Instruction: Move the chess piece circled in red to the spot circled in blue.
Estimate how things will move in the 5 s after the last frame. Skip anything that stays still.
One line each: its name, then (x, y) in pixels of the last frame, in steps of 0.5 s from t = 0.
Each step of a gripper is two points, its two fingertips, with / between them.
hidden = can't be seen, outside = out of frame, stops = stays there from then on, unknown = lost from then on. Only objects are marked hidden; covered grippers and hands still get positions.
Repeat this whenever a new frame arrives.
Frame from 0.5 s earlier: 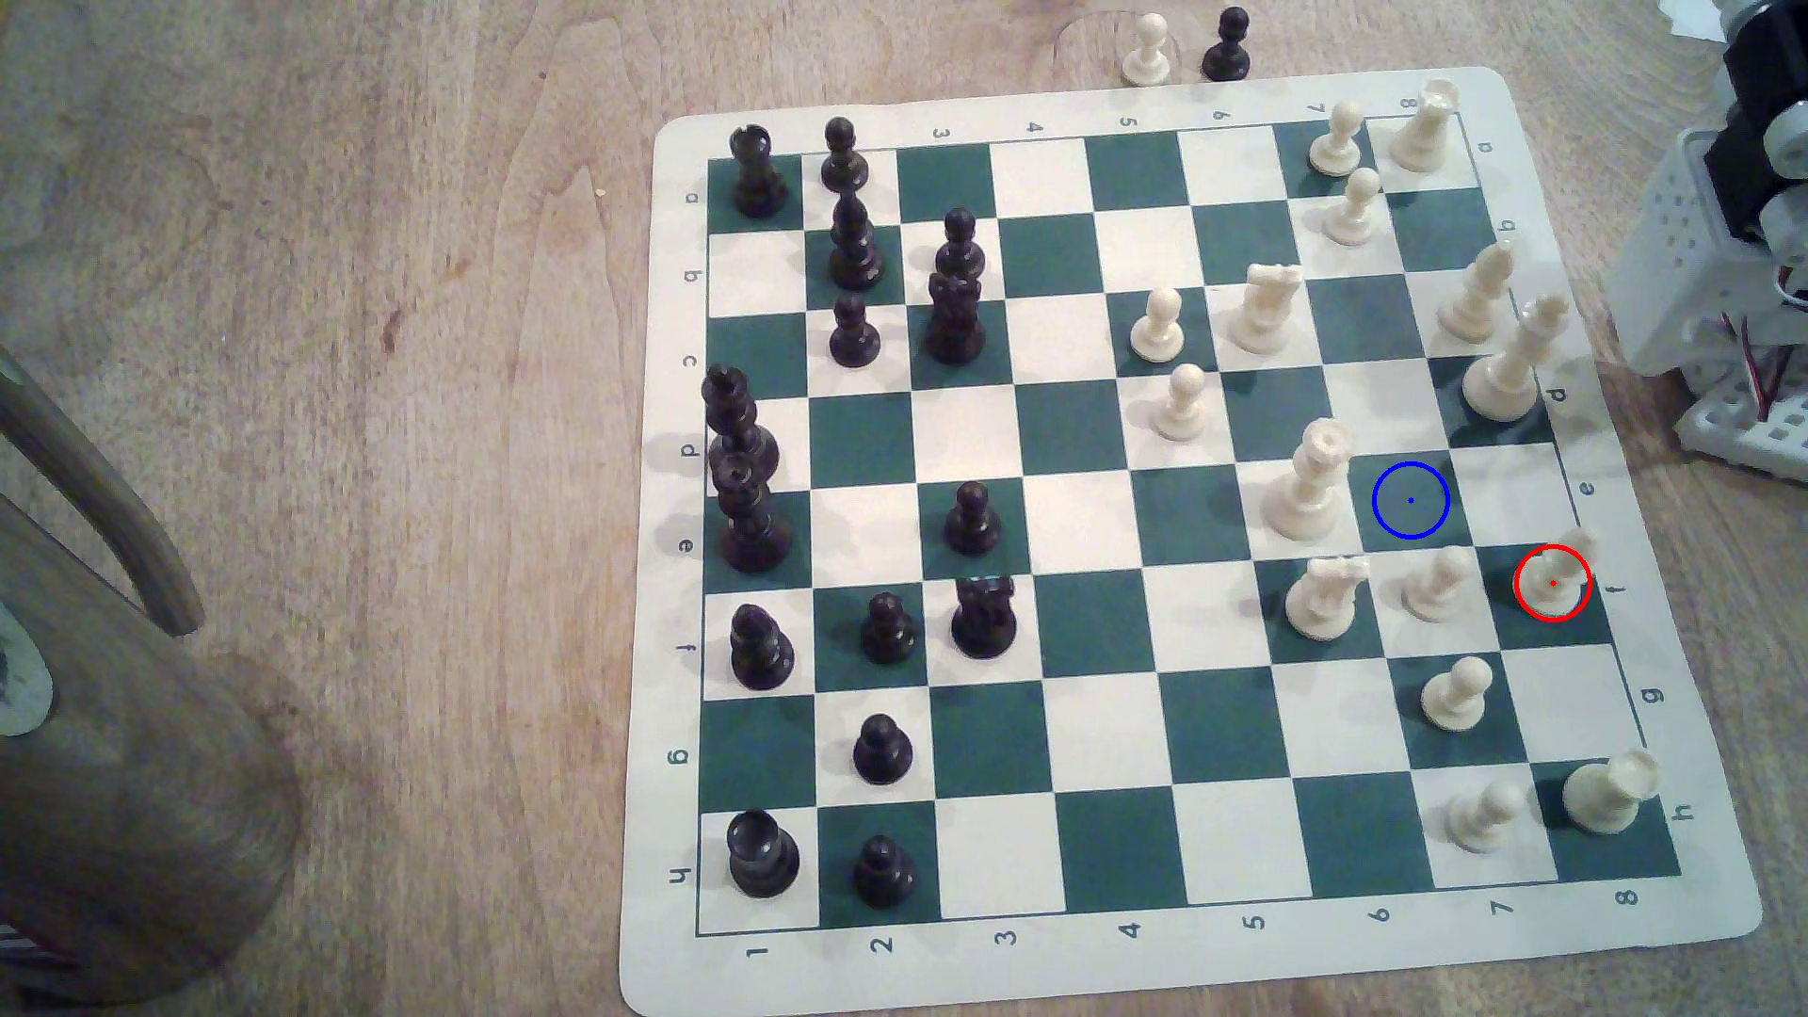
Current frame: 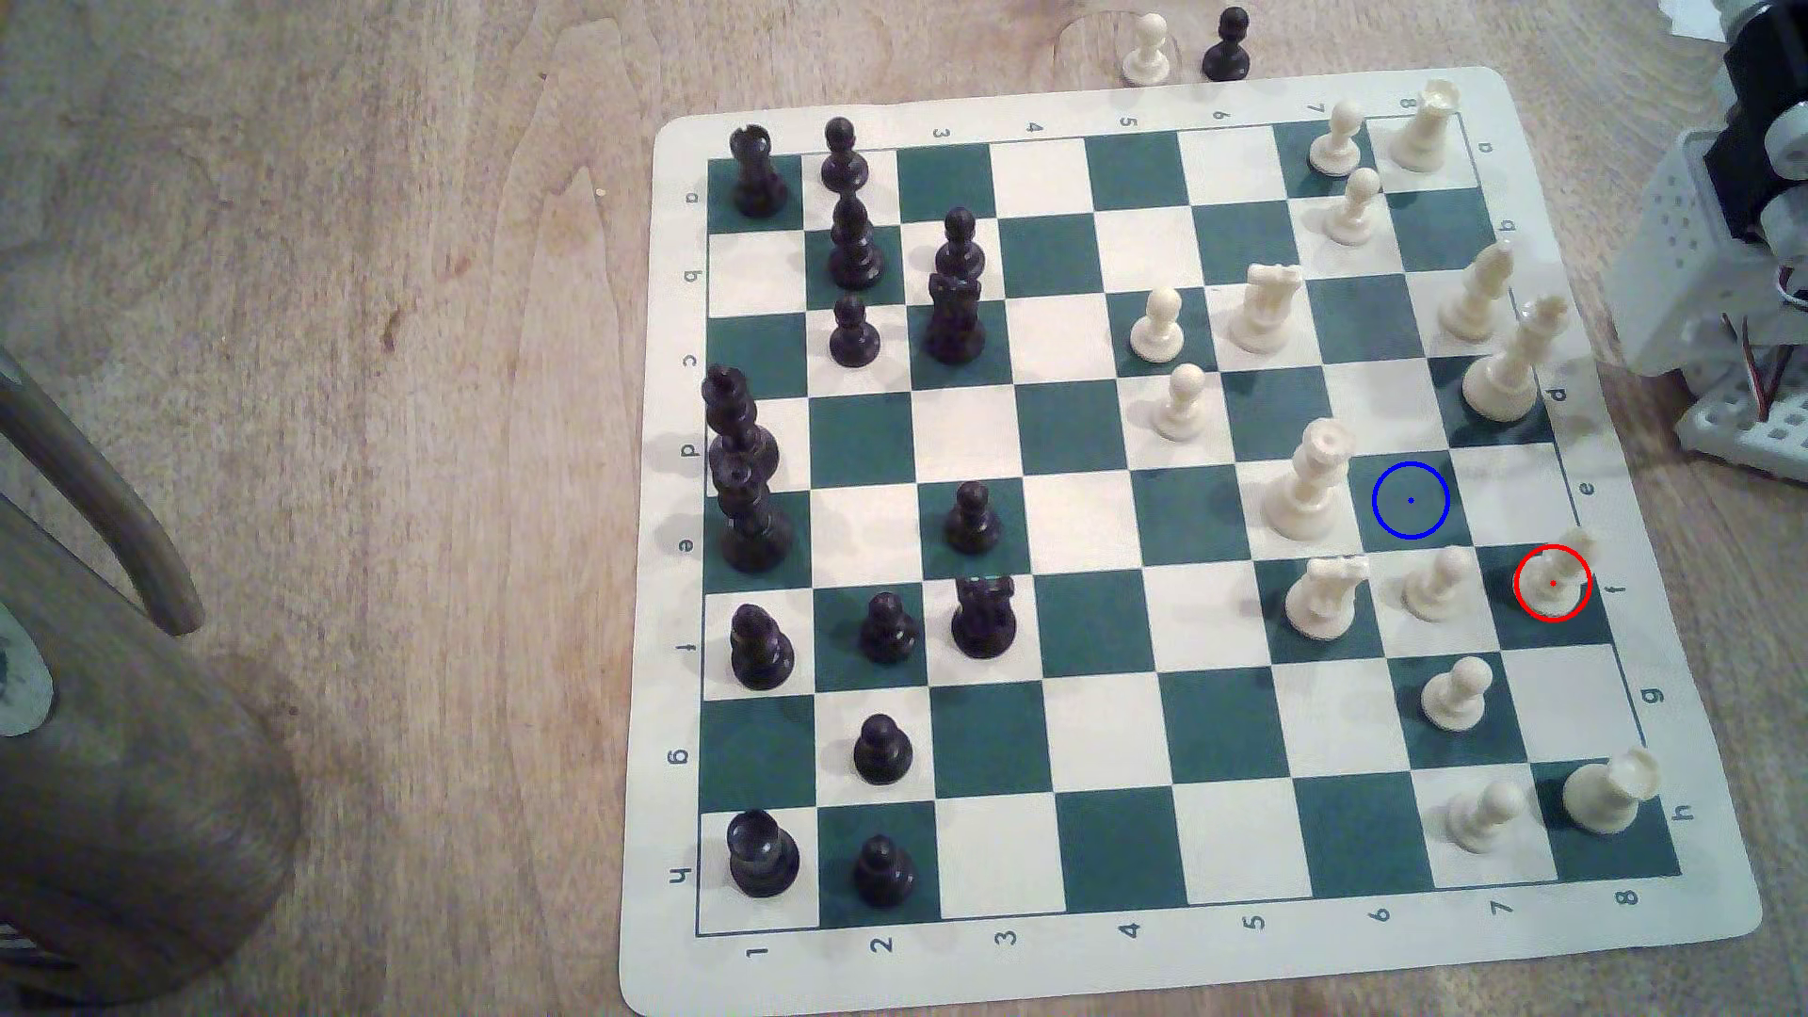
gripper: outside outside outside (1245, 97)/(1245, 97) (1520, 310)/(1520, 310) (1542, 402)/(1548, 414) (1568, 478)/(1610, 536) (1581, 516)/(1632, 579) (1560, 538)/(1611, 600) (1551, 549)/(1600, 610) (1558, 551)/(1577, 573)

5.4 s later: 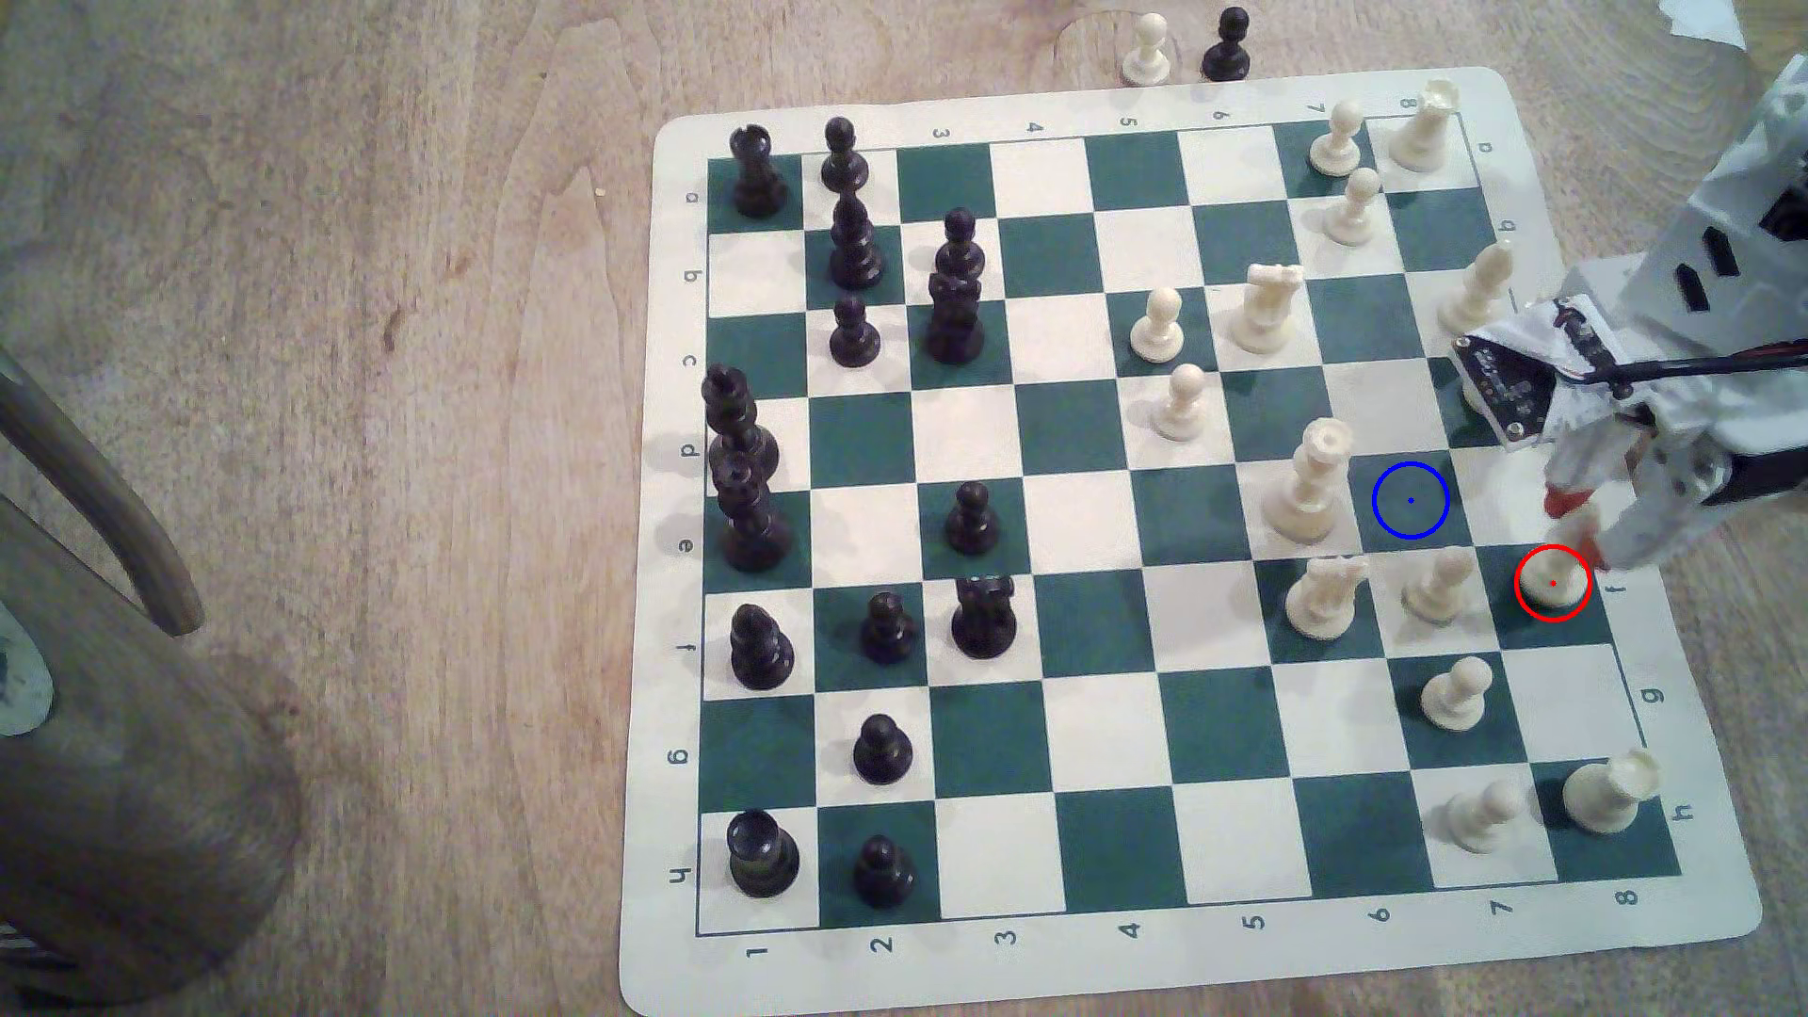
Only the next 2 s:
white bishop: (1565, 562) (1585, 449) (1466, 441) (1431, 462) (1420, 472)
gripper: (1567, 538)/(1582, 555) (1578, 418)/(1594, 437) (1446, 428)/(1458, 447) (1413, 456)/(1424, 474) (1393, 462)/(1402, 480)

